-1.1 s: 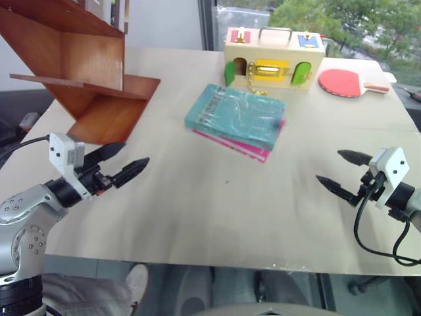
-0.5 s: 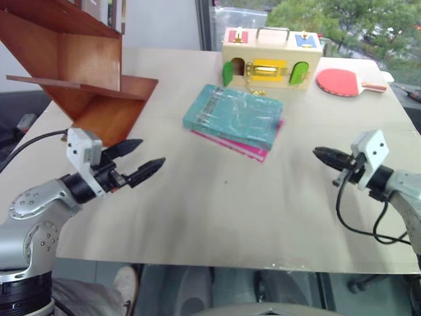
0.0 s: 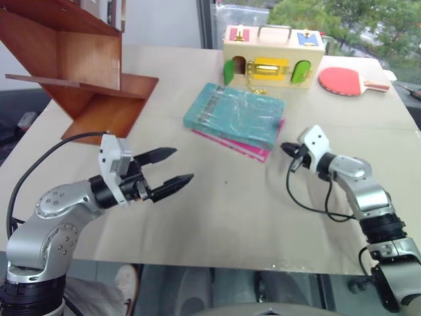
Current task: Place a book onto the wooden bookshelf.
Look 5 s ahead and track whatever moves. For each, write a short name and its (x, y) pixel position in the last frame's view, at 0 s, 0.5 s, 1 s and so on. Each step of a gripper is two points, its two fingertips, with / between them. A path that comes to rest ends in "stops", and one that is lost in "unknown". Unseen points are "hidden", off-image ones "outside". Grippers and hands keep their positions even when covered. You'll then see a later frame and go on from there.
teal plastic-wrapped book: (236, 115) (231, 115) (226, 115) (225, 114) (222, 111) (222, 111) (222, 111) (225, 110) (217, 117) (218, 116) (220, 115)
left gripper: (177, 149)/(194, 174) (178, 156)/(194, 183) (178, 163)/(193, 193) (167, 166)/(181, 197) (168, 157)/(181, 180) (200, 134)/(198, 142) (218, 118)/(211, 134) (216, 128)/(213, 134) (209, 134)/(207, 141) (211, 124)/(208, 141) (214, 122)/(211, 137)
right gripper: (282, 144)/(280, 146) (265, 148)/(264, 150) (253, 152)/(252, 155) (250, 147)/(248, 151) (244, 148)/(239, 156) (277, 138)/(261, 166) (286, 130)/(265, 157) stops

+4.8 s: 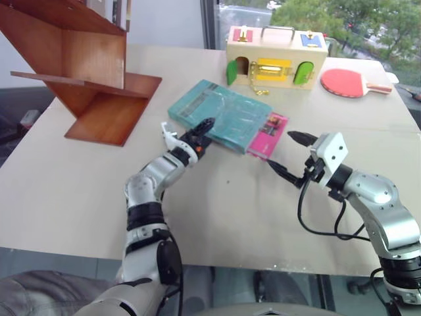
teal plastic-wrapped book: (220, 115) (219, 115) (214, 127) (218, 124) (221, 122) (214, 99) (205, 55) (168, 39) (102, 62) (75, 72) (74, 73)
left gripper: (214, 118)/(211, 138) (213, 126)/(210, 135) (207, 136)/(205, 150) (211, 122)/(207, 143) (215, 123)/(212, 138) (212, 109)/(210, 122) (194, 75)/(196, 87) (134, 38)/(139, 52) (97, 54)/(99, 70) (81, 55)/(82, 82) (89, 47)/(98, 86)
right gripper: (287, 132)/(267, 160) (287, 131)/(266, 159) (287, 133)/(266, 161) (287, 133)/(265, 160) (288, 137)/(266, 163) (287, 134)/(266, 161) (282, 130)/(261, 158) (270, 126)/(251, 153) (270, 112)/(248, 141) (263, 96)/(240, 130) (256, 94)/(237, 131)

